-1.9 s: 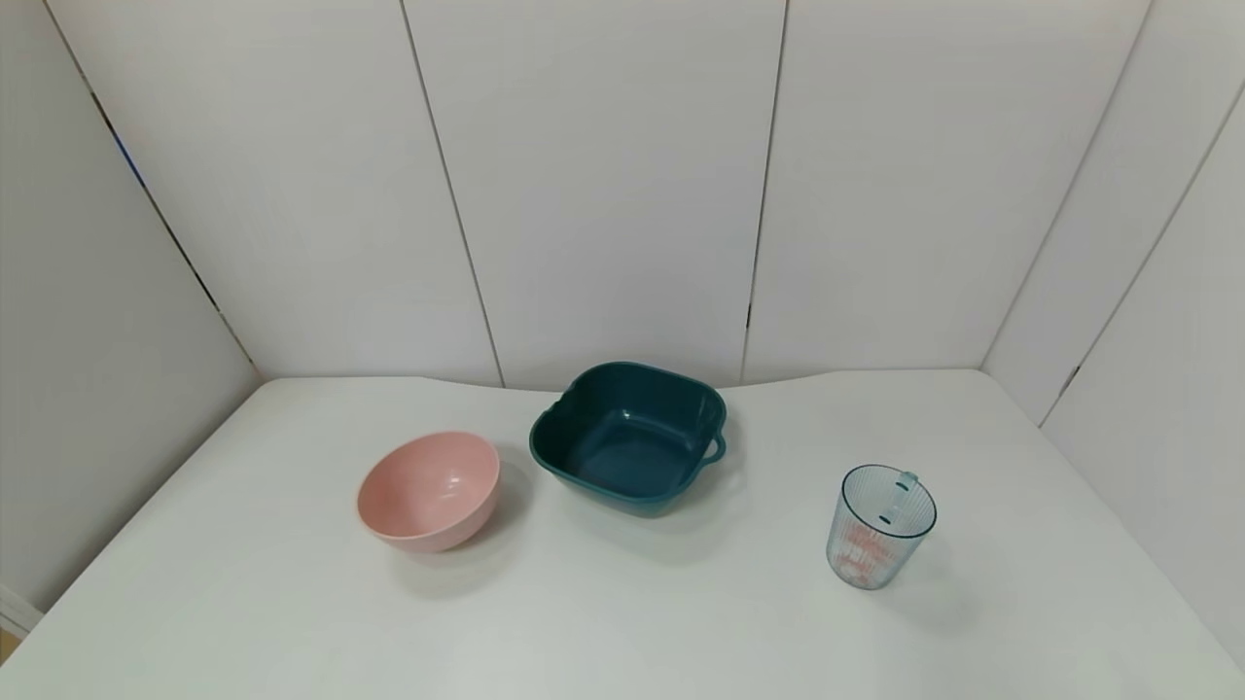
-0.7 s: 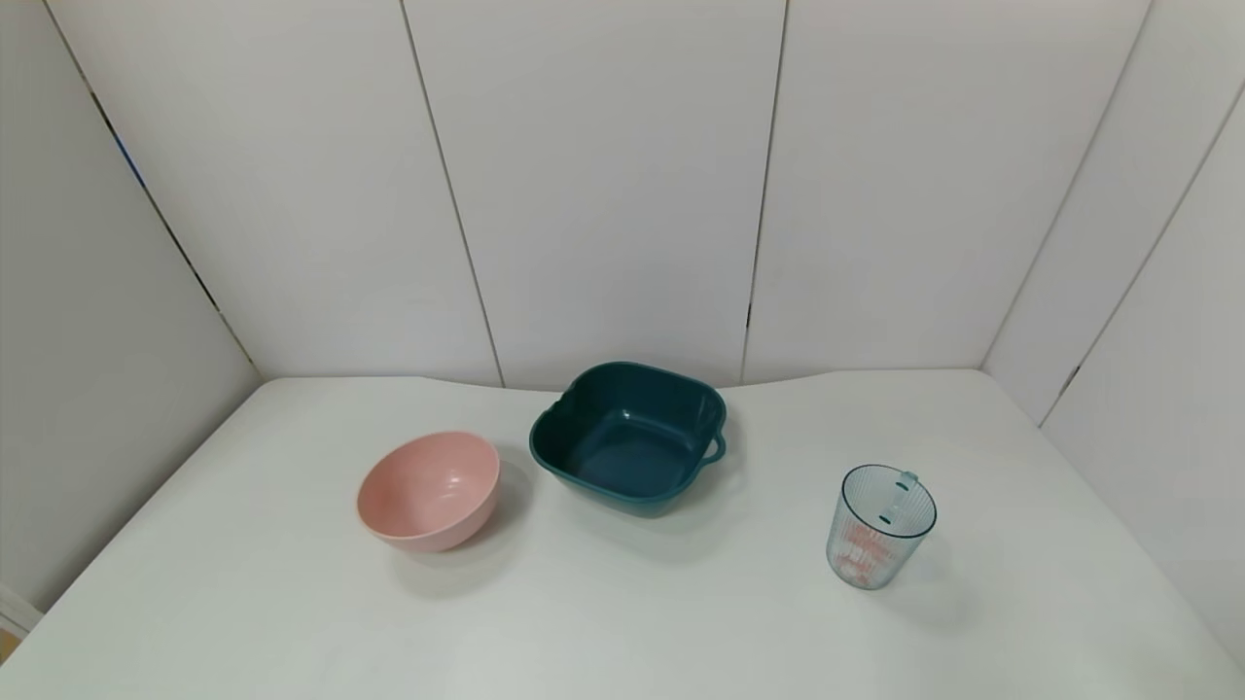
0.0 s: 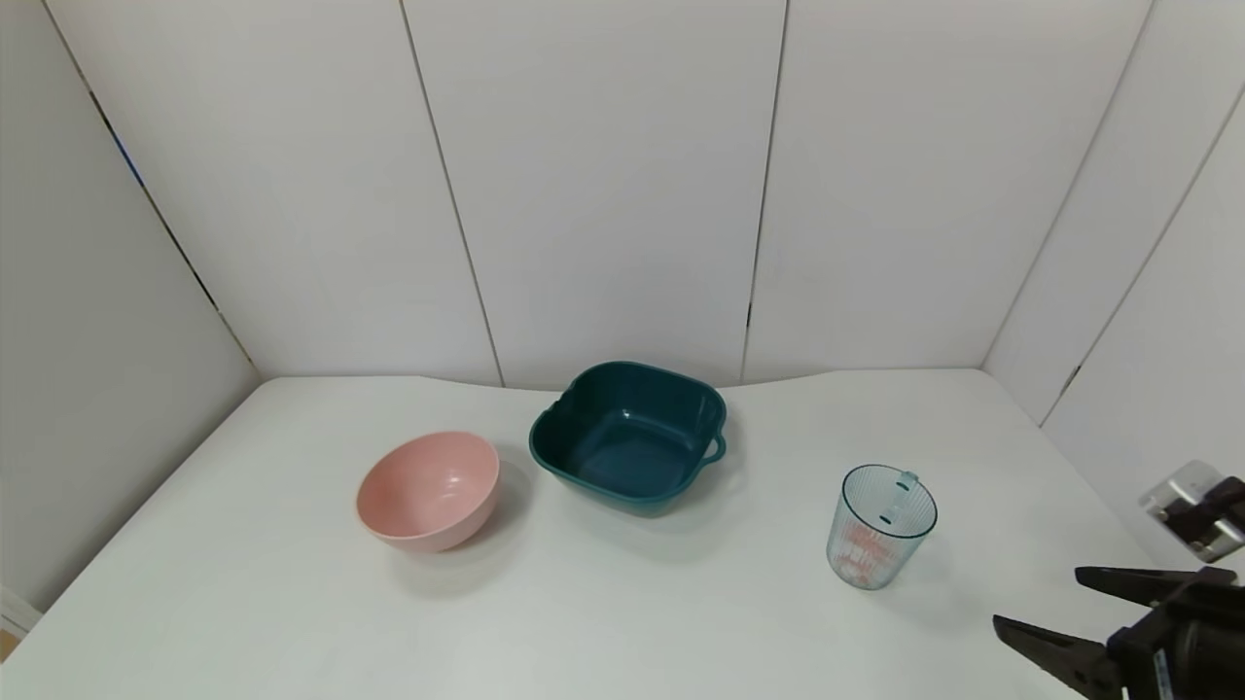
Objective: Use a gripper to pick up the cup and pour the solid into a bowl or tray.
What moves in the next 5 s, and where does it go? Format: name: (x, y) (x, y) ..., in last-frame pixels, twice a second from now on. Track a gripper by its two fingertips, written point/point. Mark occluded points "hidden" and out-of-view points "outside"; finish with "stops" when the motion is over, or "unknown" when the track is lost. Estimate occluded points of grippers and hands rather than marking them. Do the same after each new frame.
robot's right gripper: (1003, 627)/(1082, 578) (917, 615)/(987, 572) (874, 597)/(944, 561) (858, 578)/(927, 546) (851, 582)/(920, 551) (844, 581)/(912, 553) (841, 567)/(910, 540) (839, 551)/(909, 528) (838, 549)/(908, 527) stops

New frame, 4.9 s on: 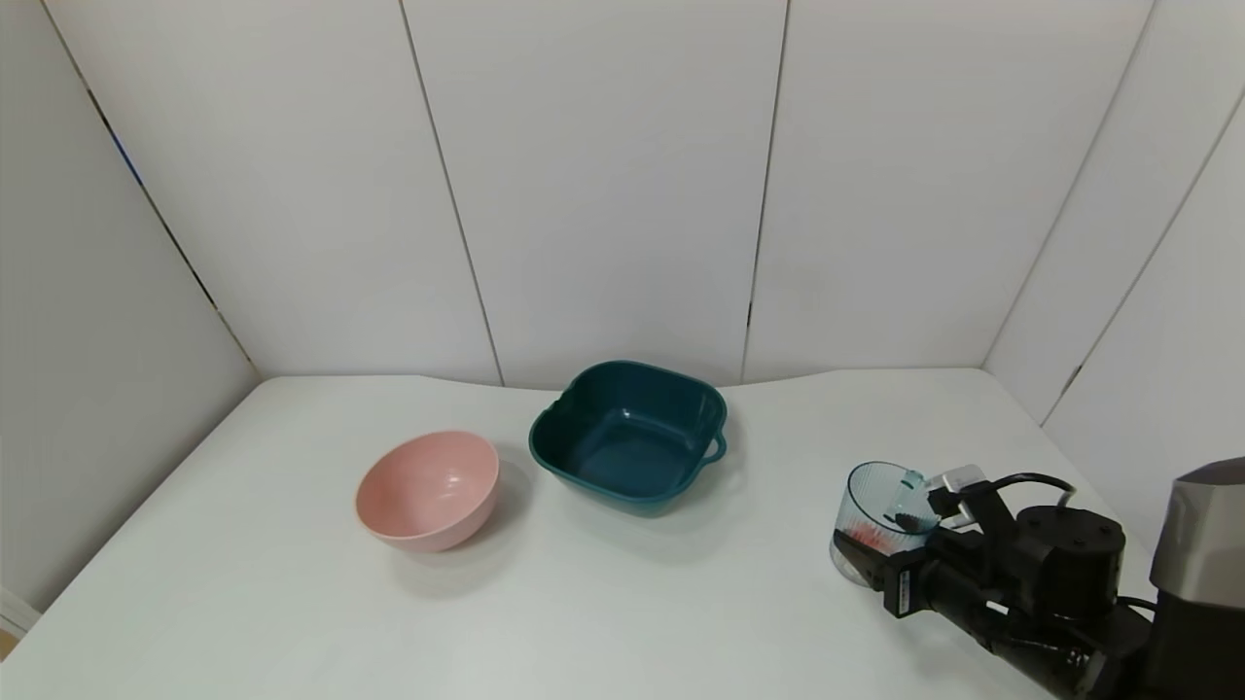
clear blue plastic cup: (881, 523) (881, 523) (881, 509) (880, 492) (879, 474) (864, 403) (843, 339) (794, 326) (762, 326) (746, 335) (730, 344)
small orange and white discs: (868, 550) (868, 550) (867, 537) (865, 522) (864, 506) (850, 437) (833, 376) (789, 365) hidden hidden hidden
robot's right gripper: (844, 542)/(899, 525) (844, 543)/(898, 526) (843, 540)/(897, 522) (843, 521)/(898, 503) (840, 495)/(896, 476) (830, 423)/(887, 404) (806, 358)/(864, 339) (764, 341)/(821, 317) (723, 358)/(777, 325) (708, 358)/(760, 319) (707, 374)/(752, 329)

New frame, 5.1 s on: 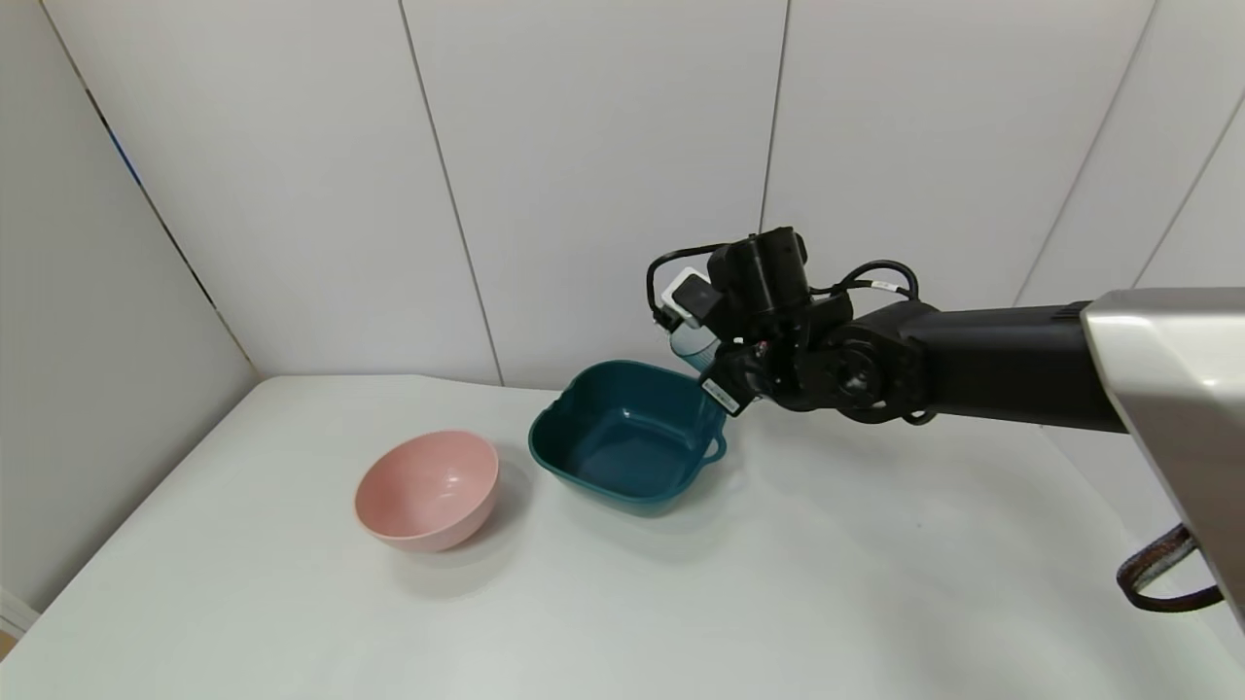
clear blue plastic cup: (726, 346) (716, 357) (712, 363) (715, 364) (715, 360) (713, 361) (710, 368) (702, 374) (702, 369) stops
small orange and white discs: hidden hidden hidden hidden (757, 364) (756, 367) (750, 374) (731, 390) (683, 425) (634, 460) (628, 467)
robot's right gripper: (710, 378)/(753, 331) (713, 392)/(746, 339) (725, 403)/(749, 345) (729, 407)/(745, 347) (742, 393)/(746, 331) (745, 394)/(743, 333) (748, 400)/(741, 339) (744, 406)/(730, 346) (728, 388)/(708, 330) (725, 389)/(701, 334) (724, 390)/(699, 335)

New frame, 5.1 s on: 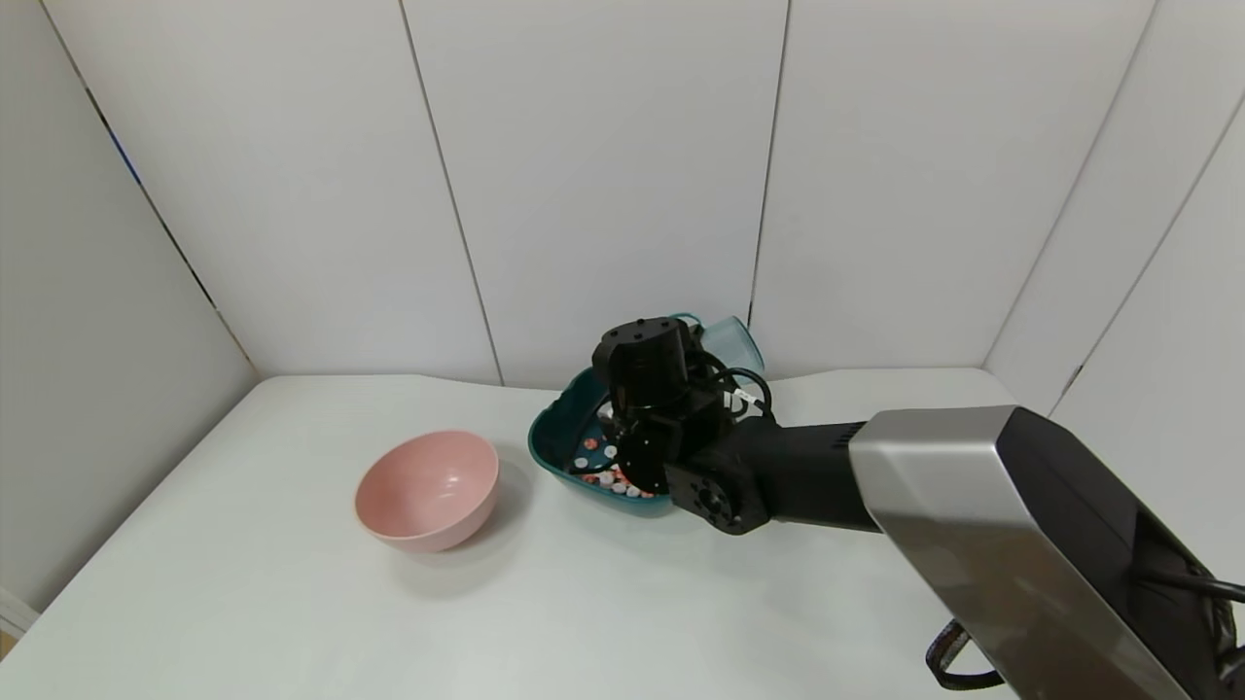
clear blue plastic cup: (702, 364) (704, 360) (709, 351) (714, 343) (717, 349) (729, 352) (767, 338) (797, 322) (814, 315) (836, 320) (834, 370)
robot's right gripper: (725, 390)/(699, 335) (725, 386)/(700, 331) (729, 375)/(707, 319) (730, 372)/(715, 314) (728, 374)/(726, 315) (731, 392)/(748, 334) (762, 369)/(797, 318) (771, 343)/(826, 312) (783, 334)/(849, 318) (797, 334)/(864, 327) (796, 377)/(862, 374)

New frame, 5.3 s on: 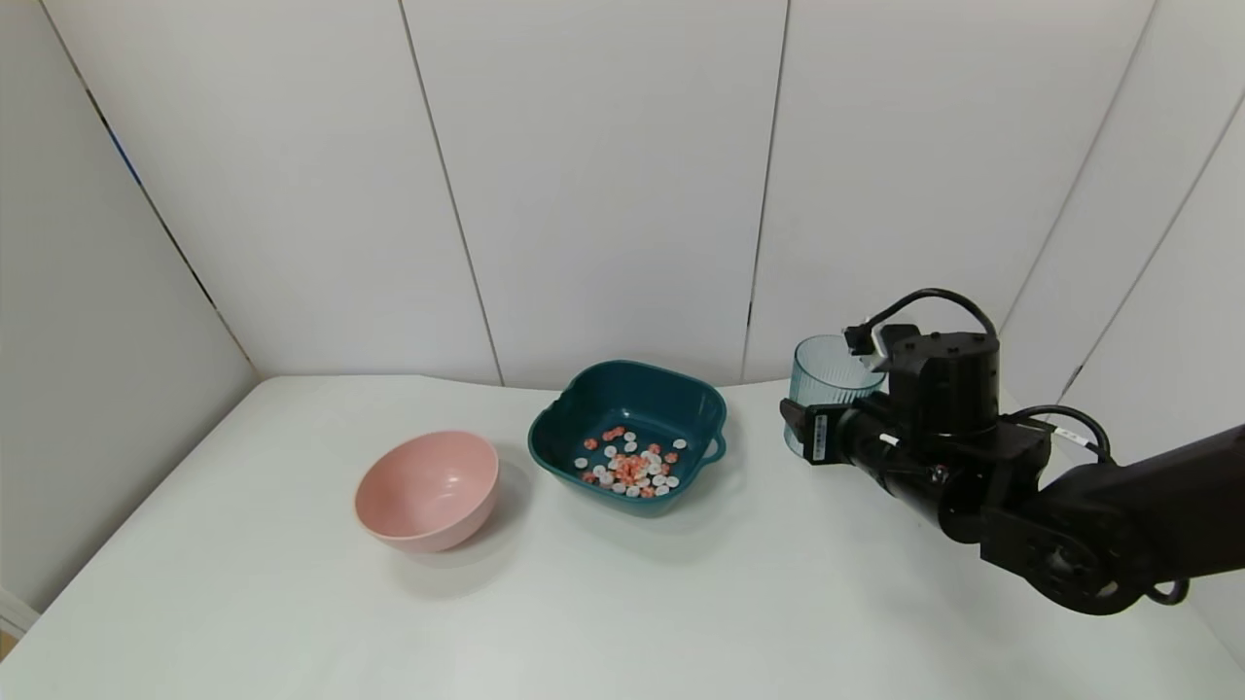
clear blue plastic cup: (833, 397) (827, 433) (823, 455) (821, 462) stops
robot's right gripper: (792, 407)/(857, 404) (793, 447)/(854, 443) (788, 464)/(848, 461) (787, 473)/(846, 469) (785, 471)/(849, 467) (782, 474)/(854, 469) (782, 473)/(856, 467) (790, 488)/(867, 477) (807, 503)/(888, 488) (882, 529)/(972, 501) (1040, 538)/(1145, 505)

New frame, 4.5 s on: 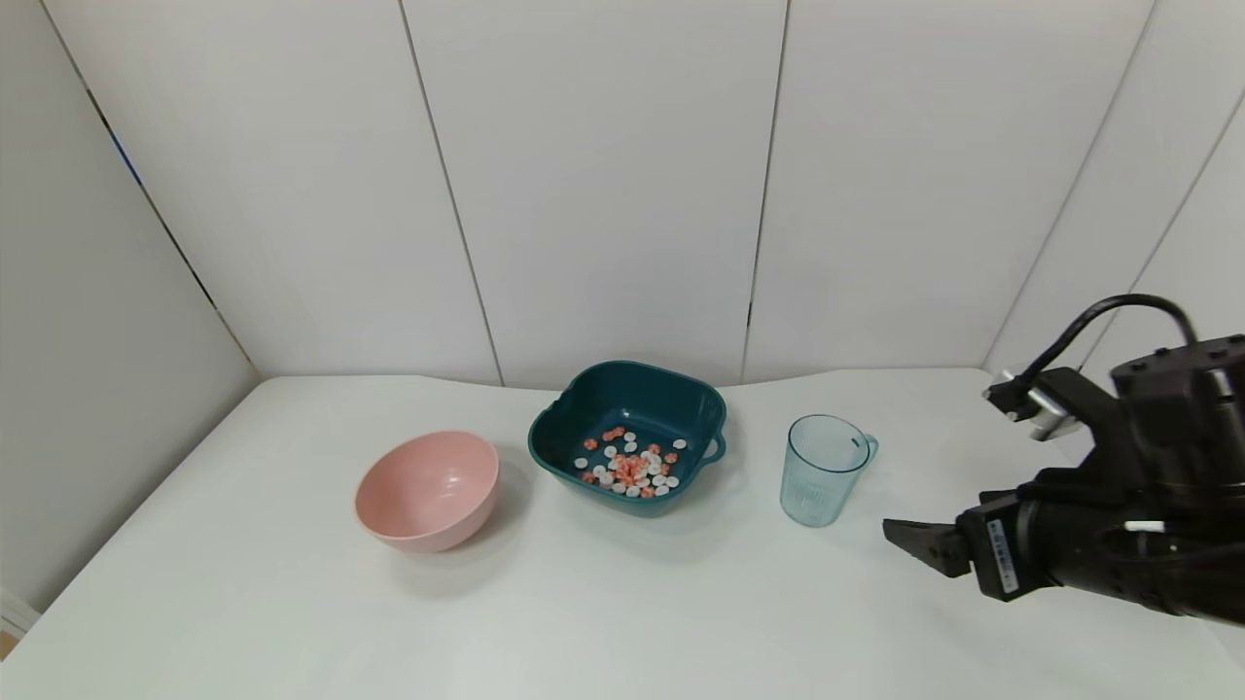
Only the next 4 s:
robot's right gripper: (890, 530)/(981, 501) (1053, 540)/(1159, 507) outside outside outside outside outside outside outside

